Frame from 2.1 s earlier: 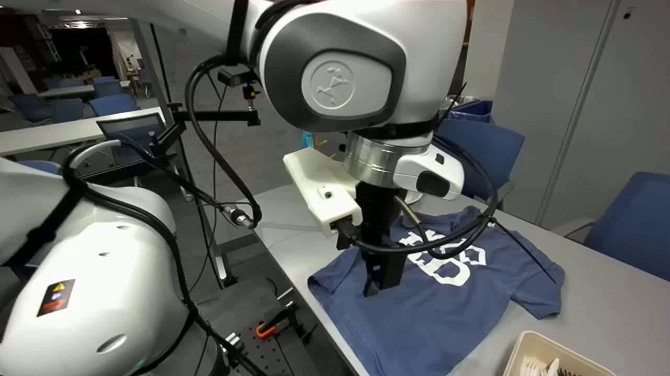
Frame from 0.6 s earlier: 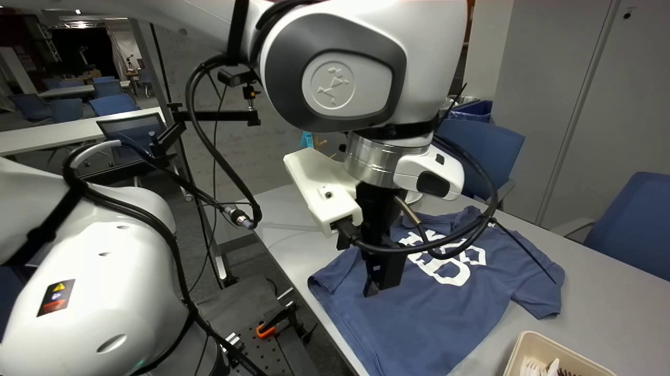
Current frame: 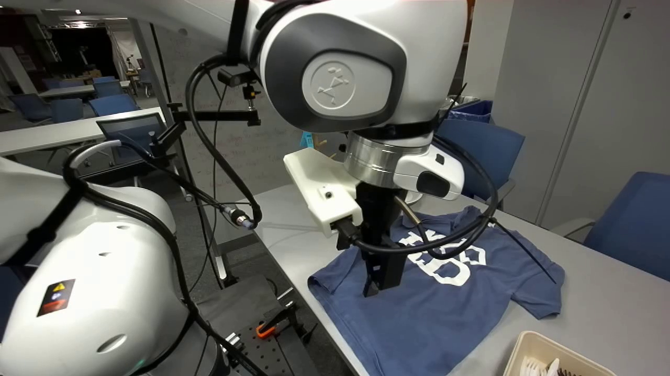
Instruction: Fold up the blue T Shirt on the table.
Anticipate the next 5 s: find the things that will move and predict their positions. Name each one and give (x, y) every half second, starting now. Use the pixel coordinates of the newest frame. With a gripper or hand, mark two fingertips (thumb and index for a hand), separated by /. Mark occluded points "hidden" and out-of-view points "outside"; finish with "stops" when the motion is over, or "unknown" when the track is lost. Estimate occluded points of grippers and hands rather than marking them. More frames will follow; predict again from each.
gripper: (370, 294)/(345, 251) (370, 294)/(345, 251) (365, 292)/(338, 254) (349, 283)/(319, 257) (334, 260)/(304, 245) (326, 247)/(296, 235) (333, 254)/(304, 243) (339, 274)/(311, 260) (328, 288)/(303, 271) (329, 289)/(305, 273) (325, 287)/(312, 279)

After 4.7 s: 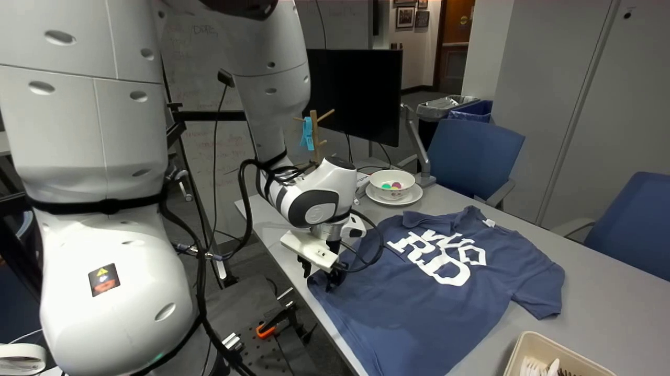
blue T-shirt: (433, 284) (432, 285) (429, 288) (425, 291) (432, 284) (440, 272) (448, 261) (452, 257) stops
gripper: (327, 289)/(307, 276) (322, 284)/(316, 281) (316, 291)/(313, 289) (311, 292)/(307, 290) (344, 242)/(340, 242) (382, 210)/(378, 211) (400, 188)/(397, 190) (405, 177)/(402, 179) (403, 183)/(394, 186) (397, 196)/(376, 199) (382, 217)/(357, 217)

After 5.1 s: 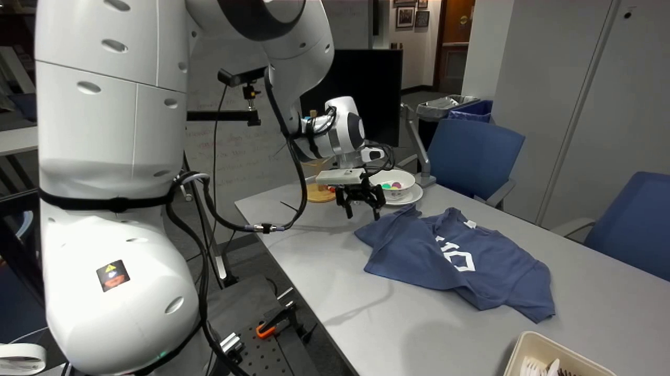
gripper: (377, 218)/(352, 217) (369, 219)/(344, 216) (371, 222)/(346, 218) (372, 233)/(347, 227) (380, 244)/(354, 237) (393, 250)/(367, 243) (390, 247)/(366, 238) (391, 248)/(367, 238) (396, 256)/(372, 246) (400, 260)/(373, 253) (397, 265)/(369, 258)

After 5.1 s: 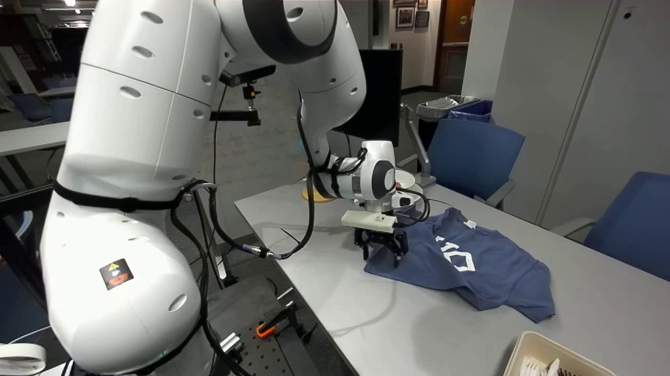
human hand: outside outside outside outside outside (37, 172)/(41, 179) (55, 158)/(60, 168) (68, 160)/(68, 170) (65, 157)/(64, 169) outside outside
gripper: (395, 265)/(367, 259) (386, 266)/(368, 262) (381, 263)/(377, 263) (386, 264)/(382, 263) (409, 242)/(405, 242) (469, 228)/(465, 228) (503, 219)/(499, 220) (514, 215)/(511, 215) (512, 200)/(508, 201) (503, 199)/(489, 200) (439, 206)/(424, 205)

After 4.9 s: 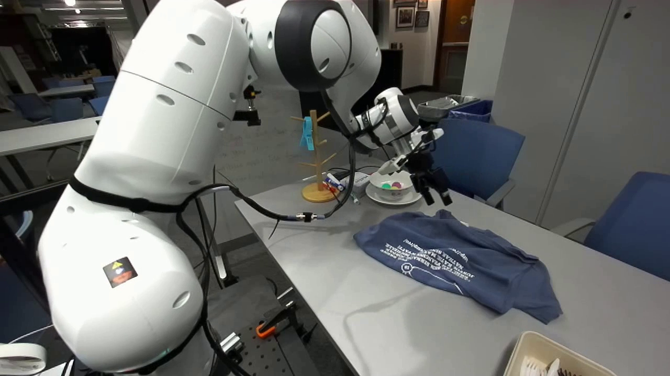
blue T-shirt: (462, 262) (462, 262) (462, 262) (462, 262) (462, 262) (462, 262) (462, 262) (462, 262) (462, 262) (459, 260) (443, 252)
gripper: (449, 204)/(433, 204) (399, 215)/(384, 212) (400, 216)/(385, 213) (400, 215)/(385, 211) (393, 205)/(376, 198) (398, 224)/(381, 216) (400, 228)/(384, 220) (397, 232)/(380, 224) (403, 237)/(389, 230) (400, 235)/(396, 233) (394, 231)/(393, 230)

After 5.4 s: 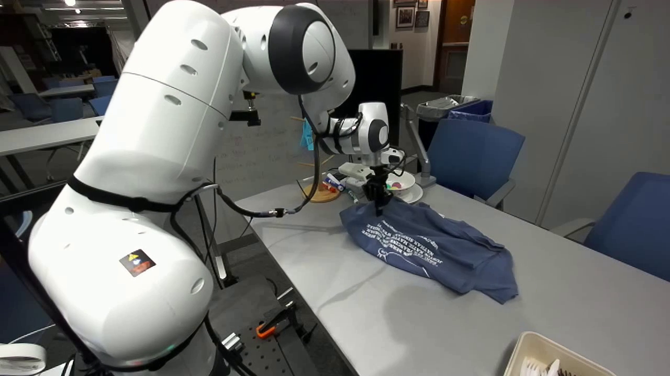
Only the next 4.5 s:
blue T-shirt: (431, 245) (430, 237) (449, 245) (456, 255) stops
gripper: (380, 214)/(378, 214) (394, 192)/(393, 191) (446, 204)/(445, 203) (468, 223)/(460, 220) (457, 212)/(446, 210) (432, 196)/(420, 193) (405, 184)/(392, 182) (400, 173)/(379, 175) (404, 164)/(379, 165) (401, 164)/(377, 159)

